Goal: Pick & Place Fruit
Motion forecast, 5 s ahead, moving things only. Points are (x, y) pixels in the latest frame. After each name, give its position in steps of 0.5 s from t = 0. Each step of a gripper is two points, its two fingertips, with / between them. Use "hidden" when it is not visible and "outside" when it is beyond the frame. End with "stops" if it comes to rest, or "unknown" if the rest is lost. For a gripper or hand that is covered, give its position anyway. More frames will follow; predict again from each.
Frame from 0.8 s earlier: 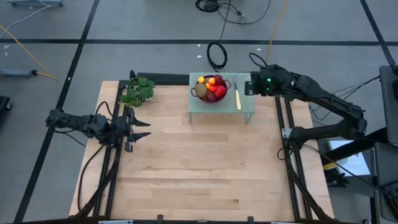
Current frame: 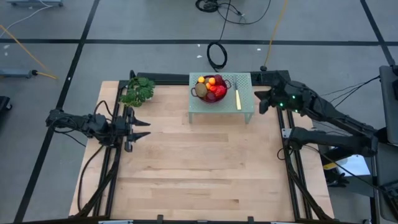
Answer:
robot's left gripper: (151, 125)/(151, 133) (150, 123)/(150, 131) (149, 118)/(149, 126) (148, 117)/(149, 125) (147, 115)/(148, 123) (145, 118)/(146, 126) (147, 121)/(148, 128) stops
robot's right gripper: (256, 91)/(256, 91) (256, 97)/(256, 97) (257, 101)/(257, 101) (263, 104)/(263, 104) (260, 104)/(260, 104) (261, 104)/(261, 104) (259, 104)/(259, 104) stops

